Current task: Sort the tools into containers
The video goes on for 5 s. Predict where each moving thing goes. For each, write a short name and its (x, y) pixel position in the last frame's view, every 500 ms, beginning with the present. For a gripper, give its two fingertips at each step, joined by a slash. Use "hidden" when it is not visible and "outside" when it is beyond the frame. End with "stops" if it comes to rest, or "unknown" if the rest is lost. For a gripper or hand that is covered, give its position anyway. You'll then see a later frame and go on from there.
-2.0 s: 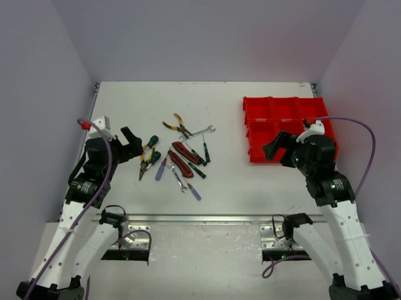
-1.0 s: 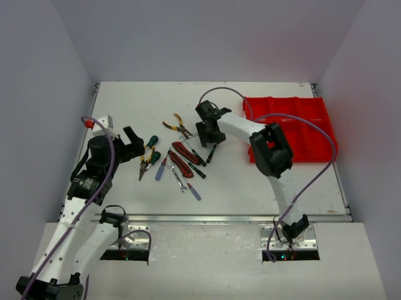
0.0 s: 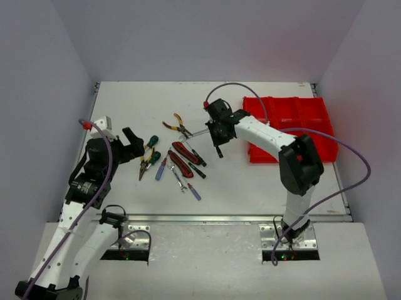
thin green-black screwdriver: (217, 148) (248, 112) (258, 103) (256, 111) stops
red-black utility knife: (186, 153) (186, 153) (186, 153) (186, 153) (186, 153) (186, 152) (186, 153) (190, 154) (196, 155) stops
robot's right gripper: (217, 144)/(217, 144) (260, 86)/(260, 86) (254, 102)/(258, 103) (218, 99)/(233, 97) (195, 154)/(200, 150) (198, 157)/(202, 154) (197, 156)/(201, 154) (203, 157)/(207, 155) (204, 161)/(211, 159) (205, 154)/(210, 152) (205, 157)/(209, 156)

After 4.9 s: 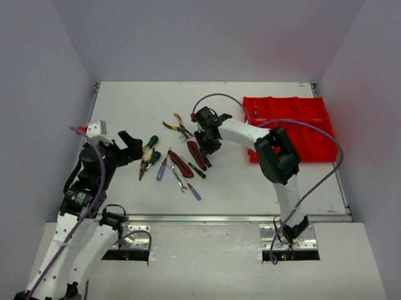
thin green-black screwdriver: (204, 156) (208, 156) (245, 102) (253, 105) (250, 109) stops
thin green-black screwdriver: (195, 169) (195, 169) (195, 169) (195, 169) (195, 169) (195, 169) (195, 169) (196, 169) (218, 142) (248, 107) (253, 108)
robot's right gripper: (204, 155)/(209, 153) (208, 156)/(208, 156) (245, 100)/(245, 100) (255, 103)/(255, 103) (247, 100)/(259, 103) (198, 164)/(202, 161) (196, 169)/(199, 167) (197, 171)/(198, 171) (201, 151)/(201, 151) (253, 102)/(253, 102) (250, 107)/(259, 110)

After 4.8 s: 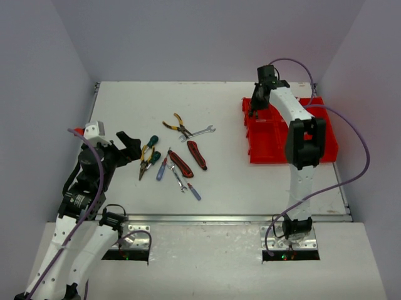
red-black utility knife: (197, 156) (197, 155) (198, 155) (199, 154) (228, 138) (259, 119) (285, 105) (285, 105) (283, 108) stops
robot's right gripper: (254, 108)/(254, 108) (242, 104)/(260, 108) (195, 151)/(213, 144) (195, 156)/(203, 151) (205, 148)/(209, 146) (283, 90)/(288, 91) (286, 98)/(290, 100) (286, 100)/(290, 102) (279, 98)/(294, 105) (236, 88)/(255, 90) (176, 152)/(189, 144)

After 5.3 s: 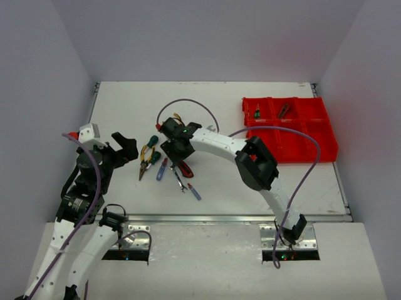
red-black utility knife: (181, 164) (186, 158) (212, 138) (281, 106) (285, 106) (281, 107) stops
blue-handled screwdriver: (193, 190) (193, 190) (193, 190) (193, 190) (193, 190) (193, 190) (193, 190) (193, 190) (193, 190) (195, 190) (208, 179)
robot's right gripper: (177, 162)/(188, 154) (182, 162)/(185, 160) (223, 112)/(228, 111) (286, 97)/(291, 99) (286, 100)/(291, 102) (278, 88)/(297, 97) (189, 170)/(203, 160) (189, 186)/(196, 181) (192, 189)/(193, 189) (194, 189)/(195, 189) (205, 174)/(205, 174)

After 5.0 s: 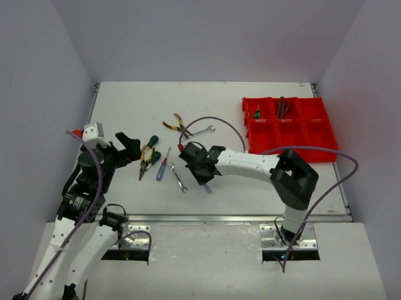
blue-handled screwdriver: (203, 183) (281, 114) hidden hidden hidden hidden hidden hidden hidden hidden hidden
blue-handled screwdriver: (163, 167) (163, 167) (163, 167) (163, 167) (163, 167) (163, 167) (163, 167) (163, 167) (166, 167) (205, 174) (219, 178)
robot's left gripper: (116, 146)/(139, 141) (116, 146)/(139, 141) (118, 146)/(140, 142) (120, 146)/(143, 143) (121, 146)/(144, 143) (127, 146)/(149, 143) (151, 160)/(167, 160) (161, 171)/(167, 171) (163, 170)/(165, 170) (206, 175)/(208, 176) (221, 182)/(222, 183)
robot's right gripper: (203, 181)/(203, 181) (276, 114)/(276, 114) (305, 95)/(306, 95) (312, 98)/(313, 98) (305, 99)/(319, 100) (272, 86)/(294, 89) (235, 147)/(255, 145) (236, 163)/(254, 157) (234, 165)/(252, 160) (222, 154)/(231, 155) (219, 159)/(221, 159)

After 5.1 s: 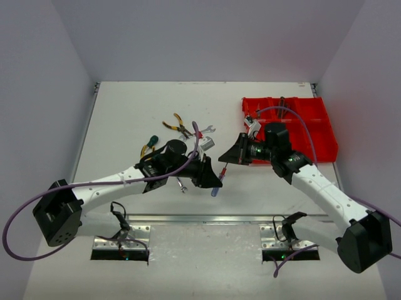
blue-handled screwdriver: (221, 178) (245, 145) (274, 128) (305, 114) hidden (308, 109) stops
robot's left gripper: (221, 182)/(222, 183) (200, 159)/(218, 167) (164, 160)/(185, 168) (162, 162)/(183, 171) (162, 162)/(183, 170) (162, 162)/(183, 170) (161, 161)/(182, 169) (124, 156)/(147, 151) (122, 154)/(146, 148) (125, 154)/(149, 149) (126, 153)/(150, 149)
robot's right gripper: (219, 159)/(219, 159) (239, 133)/(239, 133) (309, 95)/(309, 95) (319, 98)/(319, 98) (323, 89)/(323, 89) (310, 92)/(327, 101) (288, 85)/(308, 94) (212, 135)/(232, 131) (184, 132)/(201, 125) (184, 135)/(194, 127) (182, 134)/(188, 130)

